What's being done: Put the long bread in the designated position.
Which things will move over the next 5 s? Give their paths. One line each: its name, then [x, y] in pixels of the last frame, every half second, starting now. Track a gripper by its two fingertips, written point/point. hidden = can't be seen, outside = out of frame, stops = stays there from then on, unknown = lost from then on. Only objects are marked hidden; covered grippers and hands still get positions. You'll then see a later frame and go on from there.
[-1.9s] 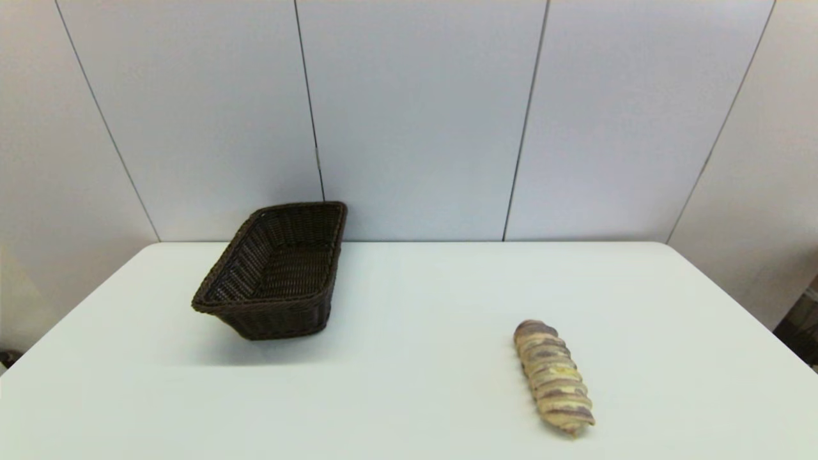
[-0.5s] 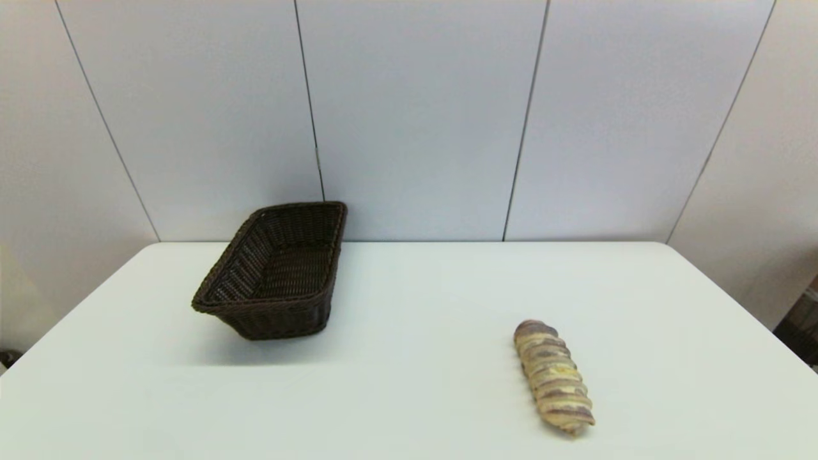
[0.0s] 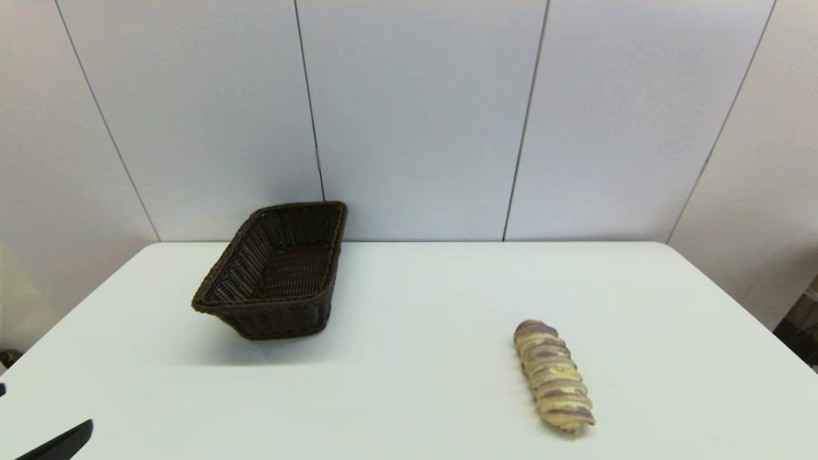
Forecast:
long striped bread: [553, 378] [553, 378] [553, 378] [553, 378] [553, 378] [553, 378] [553, 378] [553, 378] [519, 377] [433, 376] [346, 374]
black robot gripper: [92, 420]/[5, 386] [298, 358]/[248, 302] [467, 385]/[404, 312] [563, 399]/[485, 337] [613, 388]/[514, 360] [595, 373]/[497, 374] [592, 377]/[501, 386] [579, 379]/[523, 386] [537, 379]/[502, 382] [450, 376]/[417, 371] [364, 373]/[331, 361]

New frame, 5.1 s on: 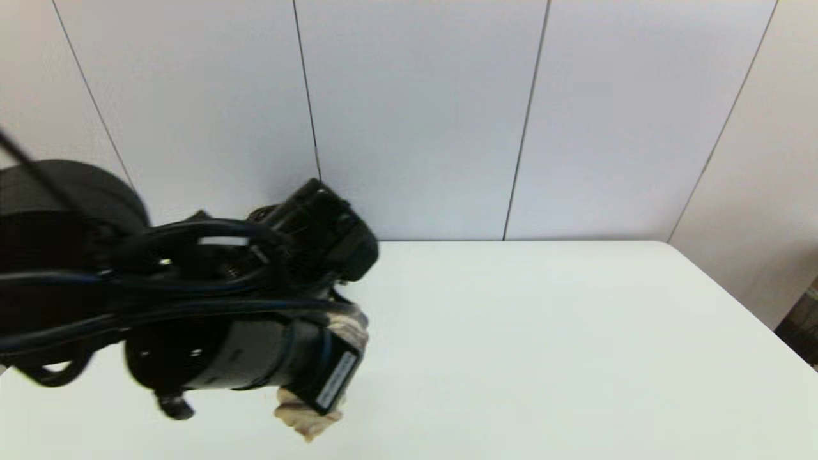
long striped bread: [323, 373] [213, 416] [217, 414] [245, 400] [257, 392] [258, 386] [252, 382] [255, 376] [258, 379] [261, 391] [261, 392]
black robot gripper: [341, 372]/[308, 358] [211, 430]/[187, 410] [210, 427]/[193, 408] [242, 407]/[231, 386] [259, 395]/[255, 374] [261, 387]/[261, 367] [253, 382]/[255, 364] [253, 377]/[258, 358] [254, 383]/[261, 350] [251, 400]/[262, 336] [236, 417]/[262, 339]

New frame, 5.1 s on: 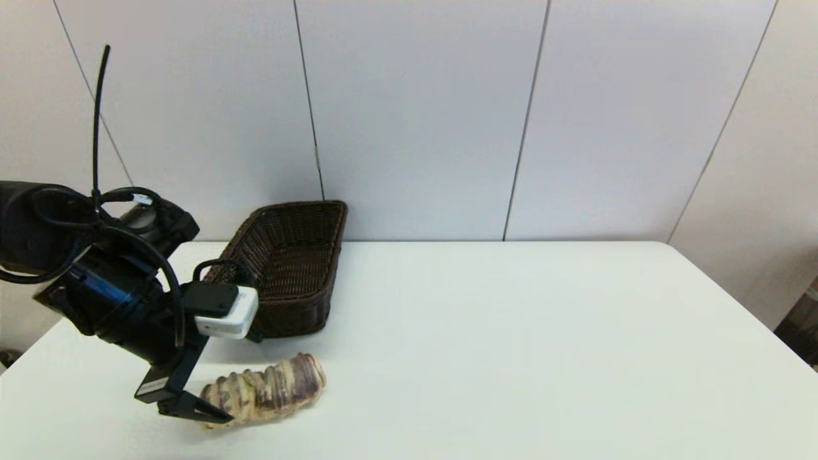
black robot gripper: [234, 419]/[262, 340] [229, 374]/[242, 279] [186, 322]/[159, 243] [143, 311]/[60, 272] [95, 364]/[0, 342] [59, 425]/[0, 411] outside outside outside outside outside

